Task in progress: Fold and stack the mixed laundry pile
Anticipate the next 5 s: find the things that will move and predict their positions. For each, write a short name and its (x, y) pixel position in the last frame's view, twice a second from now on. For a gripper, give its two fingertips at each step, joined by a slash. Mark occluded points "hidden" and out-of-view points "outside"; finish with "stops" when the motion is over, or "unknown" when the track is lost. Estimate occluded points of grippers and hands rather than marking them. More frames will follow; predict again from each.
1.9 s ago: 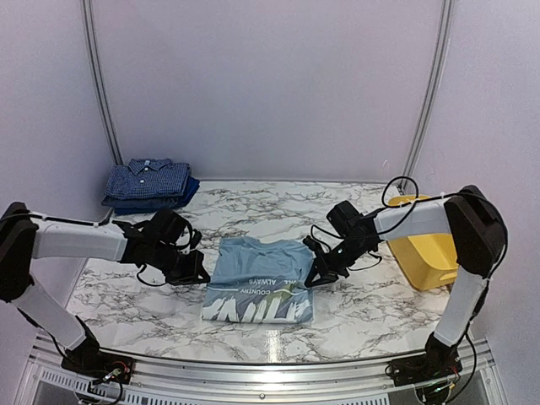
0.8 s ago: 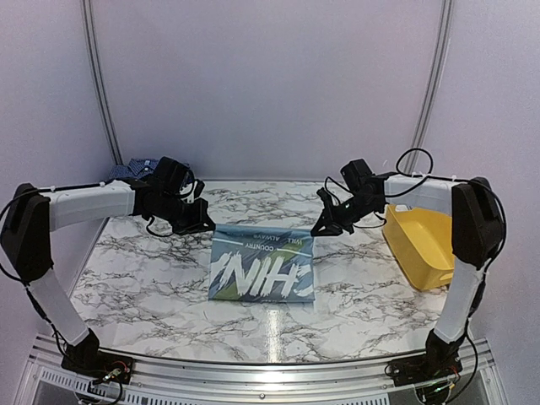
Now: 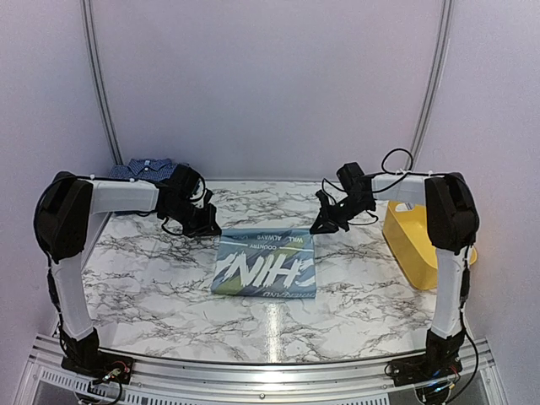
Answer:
robot's left gripper: (219, 232)/(219, 232) (210, 231)/(226, 225) (232, 231)/(251, 223) (250, 234)/(266, 221) (231, 232)/(246, 217) (248, 277)/(265, 264) (230, 290)/(239, 272) (235, 228)/(247, 212) (224, 234)/(236, 217) (213, 210)/(235, 206) (280, 235)/(293, 252)
robot's right gripper: (312, 231)/(312, 231) (319, 223)/(330, 227) (285, 221)/(296, 227) (286, 226)/(292, 235) (295, 203)/(301, 213) (266, 262)/(274, 272) (286, 280)/(292, 290) (276, 208)/(280, 217) (278, 221)/(282, 230) (300, 203)/(307, 212) (326, 242)/(336, 251)

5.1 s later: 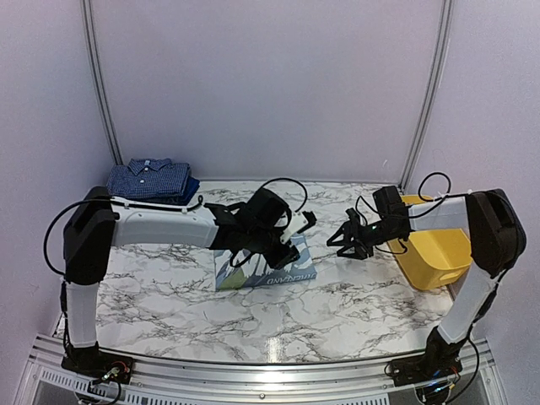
light blue printed T-shirt: (262, 256) (262, 256) (263, 257) (266, 259) (267, 260) (283, 266) (358, 249) (342, 253) (292, 267) (288, 268) (287, 268)
robot's left gripper: (287, 243)/(297, 257) (310, 270)/(315, 281) (312, 277)/(312, 277) (315, 275)/(315, 276) (315, 271)/(315, 272) (287, 239)/(306, 266) (246, 235)/(269, 258) (209, 236)/(237, 255) (173, 239)/(203, 245) (214, 247)/(243, 250) (247, 260)/(273, 259)
robot's right gripper: (328, 243)/(337, 252) (329, 246)/(339, 256) (322, 251)/(333, 264) (302, 247)/(311, 261) (297, 247)/(300, 254) (309, 251)/(309, 251) (372, 216)/(372, 216) (339, 220)/(339, 220) (235, 259)/(248, 261) (289, 204)/(300, 210) (304, 252)/(315, 255)

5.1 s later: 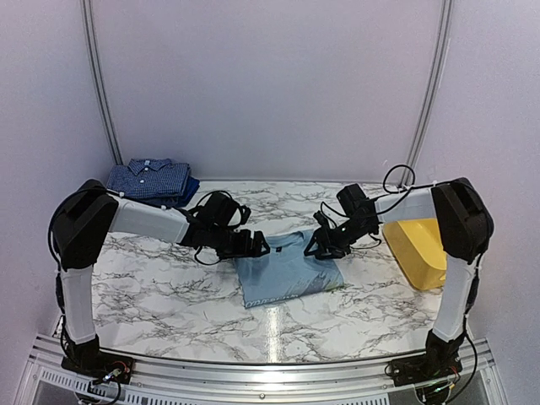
light blue printed T-shirt: (287, 268) (286, 268) (285, 268) (284, 267) (281, 266) (282, 263) (281, 263) (269, 252) (254, 238) (232, 210) (213, 192)
robot's left gripper: (243, 253)/(268, 251) (210, 230)/(235, 220) (174, 251)/(197, 233) (170, 260)/(192, 241) (178, 276)/(197, 255) (204, 272)/(221, 248) (232, 270)/(242, 249) (237, 264)/(237, 264) (223, 220)/(223, 220) (208, 185)/(208, 185) (193, 166)/(193, 166)
robot's right gripper: (305, 254)/(316, 258) (284, 220)/(296, 219) (242, 291)/(248, 285) (239, 305)/(244, 300) (237, 291)/(237, 291) (235, 269)/(235, 269) (231, 271)/(231, 271) (225, 273)/(231, 269) (277, 232)/(290, 228) (297, 239)/(310, 235) (294, 243)/(307, 240)

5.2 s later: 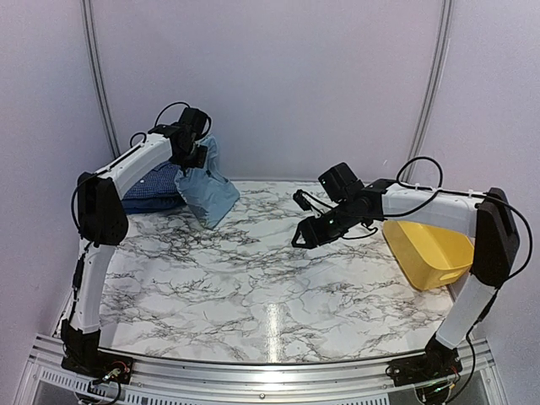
light blue printed T-shirt: (206, 186) (194, 165) (179, 163) (162, 171) (153, 175) (151, 174) stops
robot's left gripper: (191, 160)/(191, 160) (184, 135)/(184, 135) (164, 133)/(165, 133) (127, 156)/(127, 155) (106, 180)/(126, 168) (104, 185)/(121, 167) (106, 200)/(119, 179) (101, 207)/(117, 189) (86, 202)/(107, 185) (111, 173)/(121, 161) (117, 181)/(123, 172)
robot's right gripper: (294, 244)/(307, 240) (292, 241)/(305, 237) (289, 239)/(302, 236) (285, 236)/(298, 232) (285, 238)/(298, 235) (284, 238)/(297, 235) (283, 237)/(296, 234) (282, 238)/(295, 235) (282, 241)/(295, 238) stops

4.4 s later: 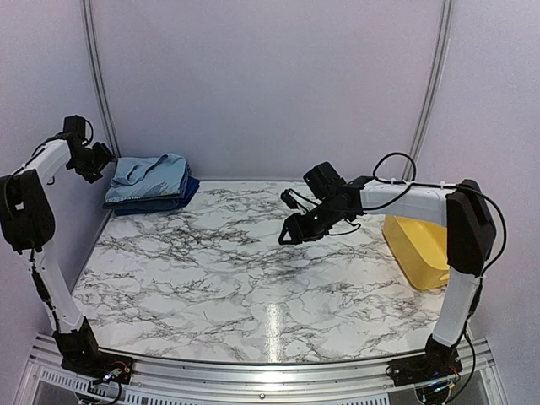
robot's left gripper: (103, 174)/(115, 160) (117, 178)/(124, 169) (122, 191)/(129, 183) (123, 185)/(129, 178) (127, 181)/(130, 177) (127, 169)/(127, 169) (117, 159)/(121, 154) (99, 162)/(117, 145) (112, 153)/(117, 150) (121, 168)/(123, 166) (122, 173)/(128, 169)
robot's right gripper: (281, 241)/(293, 239) (280, 241)/(293, 239) (281, 241)/(293, 240) (281, 242)/(293, 240) (281, 243)/(294, 241) (283, 245)/(296, 243) (286, 247)/(299, 244) (286, 246)/(300, 243) (286, 246)/(299, 244) (287, 250)/(301, 247) (290, 253)/(304, 250)

